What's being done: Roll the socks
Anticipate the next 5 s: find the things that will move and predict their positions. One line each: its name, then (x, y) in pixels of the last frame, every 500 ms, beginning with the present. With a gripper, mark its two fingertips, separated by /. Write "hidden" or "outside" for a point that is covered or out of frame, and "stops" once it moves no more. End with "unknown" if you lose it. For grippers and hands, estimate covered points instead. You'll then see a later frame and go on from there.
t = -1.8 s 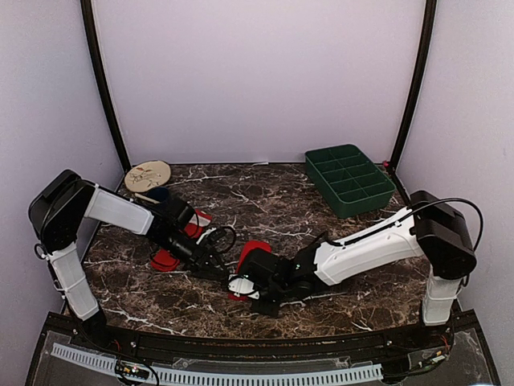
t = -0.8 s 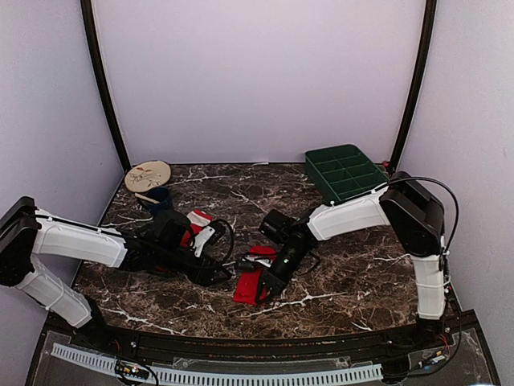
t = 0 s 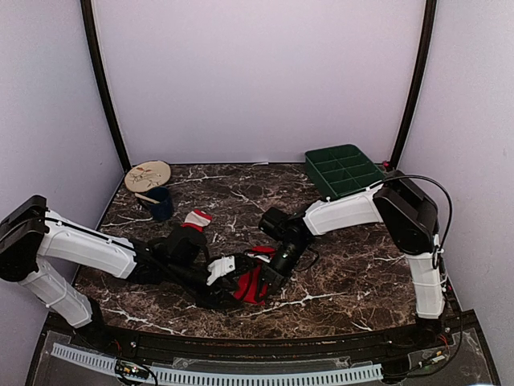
folded red sock: (255, 275) (255, 275) (256, 276) (256, 277) (256, 277) (255, 281) (256, 285) (258, 288) stops
robot's left gripper: (239, 289)/(240, 304) (243, 292)/(243, 306) (245, 292)/(245, 303) (244, 298)/(244, 303) (245, 298)/(244, 301) (241, 302)/(241, 305) (243, 306)/(242, 309) (246, 312)/(245, 314) stops
robot's right gripper: (257, 300)/(258, 300) (258, 300)/(258, 300) (258, 300)/(258, 300) (259, 301)/(259, 301) (258, 302)/(262, 301) (267, 299)/(274, 297) (284, 287)/(292, 282) (280, 305)/(290, 295) (283, 307)/(294, 296) (266, 331)/(277, 311) (253, 328)/(261, 306)

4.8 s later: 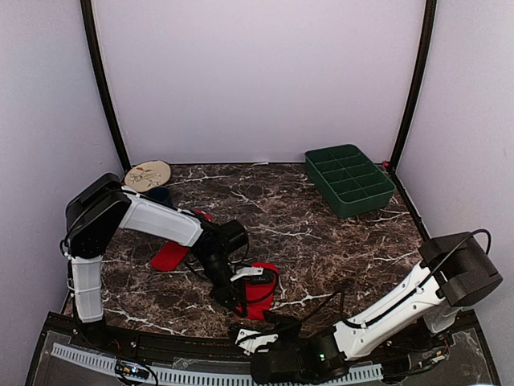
folded red sock: (259, 289) (259, 289) (259, 289) (260, 289) (263, 286) (264, 284) (263, 283) (269, 282) (273, 285) (275, 288) (275, 289)
robot's left gripper: (246, 314)/(245, 316) (246, 314)/(245, 317) (245, 311)/(245, 314) (247, 310)/(245, 314) (246, 303)/(245, 307) (237, 292)/(237, 297) (231, 277)/(233, 283) (240, 271)/(242, 281) (257, 279)/(257, 294) (260, 292)/(257, 307) (262, 298)/(257, 312)
robot's right gripper: (255, 333)/(264, 312) (253, 325)/(260, 302) (256, 324)/(262, 301) (260, 317)/(261, 308) (259, 314)/(260, 309) (259, 311)/(261, 306) (264, 308)/(266, 303) (273, 304)/(275, 302) (275, 306)/(277, 305) stops

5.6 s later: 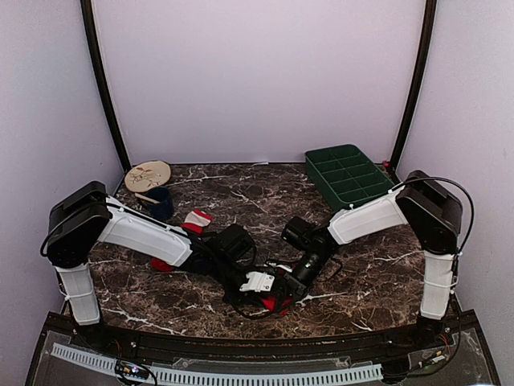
robot's left gripper: (265, 301)/(263, 306) (262, 303)/(260, 306) (255, 300)/(254, 303) (258, 302)/(256, 304) (257, 305)/(256, 307) (257, 307)/(256, 309) (255, 307)/(254, 309) (256, 306)/(254, 309) (257, 302)/(254, 308) (253, 292)/(252, 299) (250, 286)/(250, 294)
robot's right gripper: (276, 311)/(279, 309) (281, 302)/(290, 298) (299, 284)/(312, 278) (301, 301)/(314, 289) (275, 316)/(287, 300) (269, 318)/(280, 298) (269, 313)/(279, 292) (268, 313)/(273, 301) (267, 311)/(269, 306) stops

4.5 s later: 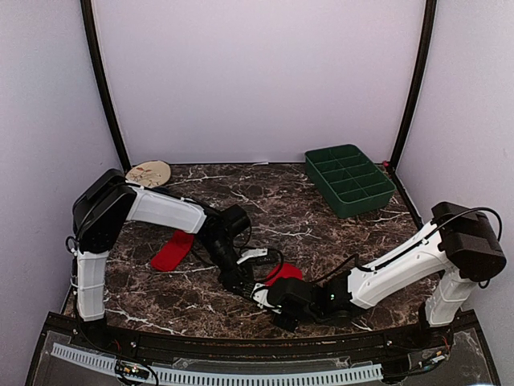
folded red sock: (279, 285) (278, 286) (278, 287) (278, 289) (279, 292) (280, 297) (279, 299) (279, 299) (279, 299) (279, 297) (270, 288)
robot's left gripper: (253, 292)/(252, 299) (250, 286)/(250, 294) (247, 278)/(249, 285) (244, 277)/(246, 287) (261, 279)/(260, 295) (268, 286)/(264, 303) (270, 302)/(263, 318) (271, 299)/(265, 315) (271, 305)/(267, 314) (270, 309)/(269, 313) (258, 297)/(258, 300)
robot's right gripper: (268, 308)/(270, 303) (269, 309)/(271, 305) (274, 309)/(277, 305) (276, 307)/(278, 304) (273, 309)/(276, 307) (275, 316)/(277, 315) (276, 317)/(278, 316) (277, 318)/(279, 316) (277, 318)/(279, 317) (276, 318)/(281, 314) (283, 309)/(291, 304)

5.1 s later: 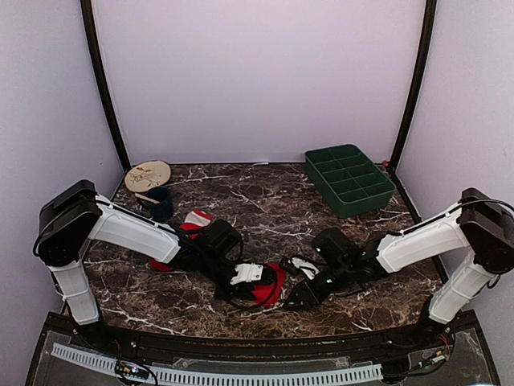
folded red sock: (267, 285) (262, 283) (267, 288) (271, 292) (268, 291) (267, 292) (269, 291) (272, 289) (275, 287) stops
robot's left gripper: (254, 295)/(253, 299) (247, 294)/(246, 299) (256, 299)/(255, 304) (257, 302)/(255, 307) (257, 302)/(255, 307) (255, 305)/(253, 309) (255, 306)/(253, 310) (255, 300)/(253, 306) (257, 290)/(256, 297) (248, 272)/(251, 280) (257, 278)/(257, 291)
robot's right gripper: (286, 307)/(293, 301) (303, 293)/(314, 286) (294, 312)/(305, 299) (286, 314)/(295, 299) (274, 321)/(282, 299) (267, 319)/(273, 296) (265, 313)/(267, 303) (267, 312)/(268, 307) (272, 307)/(273, 303) (276, 303)/(277, 300) (279, 304)/(280, 302)

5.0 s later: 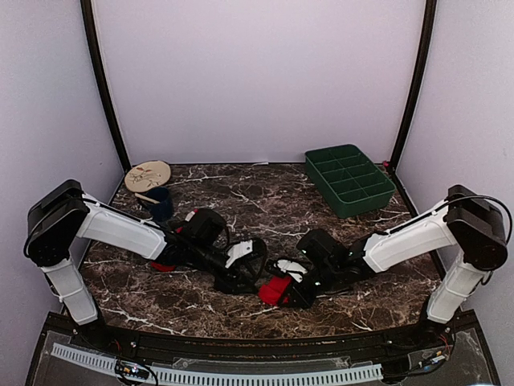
folded red sock: (277, 289) (279, 293) (279, 296) (279, 297) (279, 297) (278, 294) (267, 287) (263, 287) (261, 291) stops
robot's left gripper: (257, 278)/(257, 291) (266, 281)/(263, 297) (266, 292)/(260, 309) (271, 298)/(265, 313) (273, 304)/(269, 311) (269, 303)/(267, 308) (254, 295)/(253, 300) (256, 296)/(254, 300) (253, 301)/(251, 304) stops
robot's right gripper: (279, 304)/(280, 302) (279, 310)/(281, 309) (280, 312)/(281, 311) (279, 314)/(281, 312) (280, 314)/(283, 312) (282, 306)/(288, 302) (290, 289)/(298, 282) (297, 285)/(306, 275) (284, 312)/(291, 297) (269, 313)/(275, 297) (263, 314)/(268, 297)

